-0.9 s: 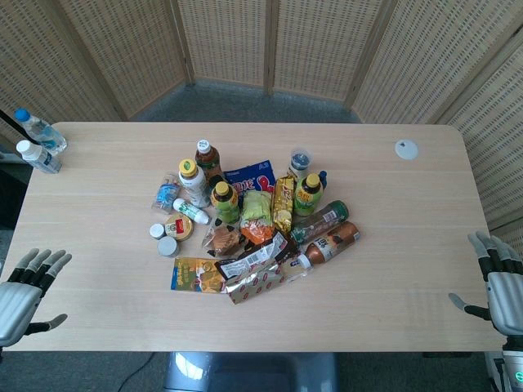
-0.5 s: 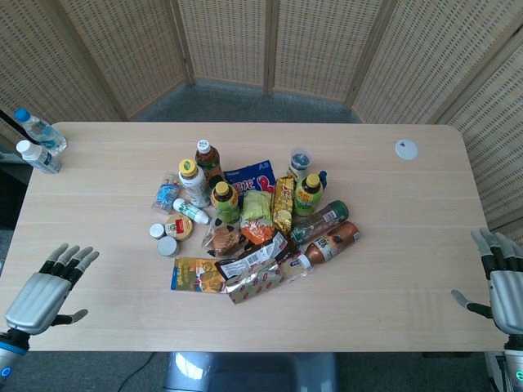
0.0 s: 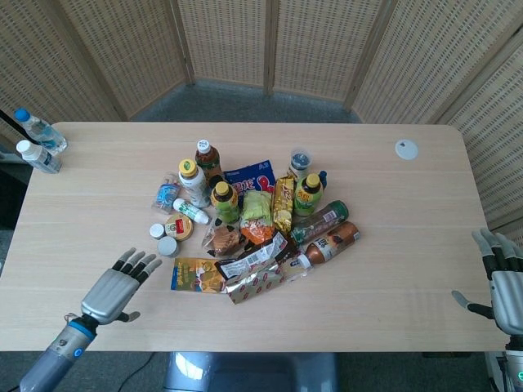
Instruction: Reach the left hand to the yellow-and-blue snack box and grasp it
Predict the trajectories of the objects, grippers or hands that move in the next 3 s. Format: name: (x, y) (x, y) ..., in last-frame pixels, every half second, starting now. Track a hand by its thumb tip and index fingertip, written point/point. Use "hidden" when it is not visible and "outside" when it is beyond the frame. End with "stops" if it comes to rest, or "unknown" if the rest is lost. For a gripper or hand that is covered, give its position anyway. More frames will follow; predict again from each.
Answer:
yellow-and-blue snack box: (200, 275) (200, 275) (200, 275) (200, 275) (200, 275) (200, 277) (200, 265)
dark brown snack packet: (255, 257) (255, 257) (255, 257) (255, 257) (255, 257) (257, 259) (266, 280)
silver patterned snack packet: (256, 282) (256, 282) (256, 282) (256, 282) (256, 282) (256, 283) (268, 306)
left hand: (140, 314)/(161, 261) (167, 312)/(187, 261) (181, 307)/(201, 257) (190, 303)/(208, 254) (192, 297)/(207, 253) (190, 295)/(201, 261) (187, 285)/(201, 244)

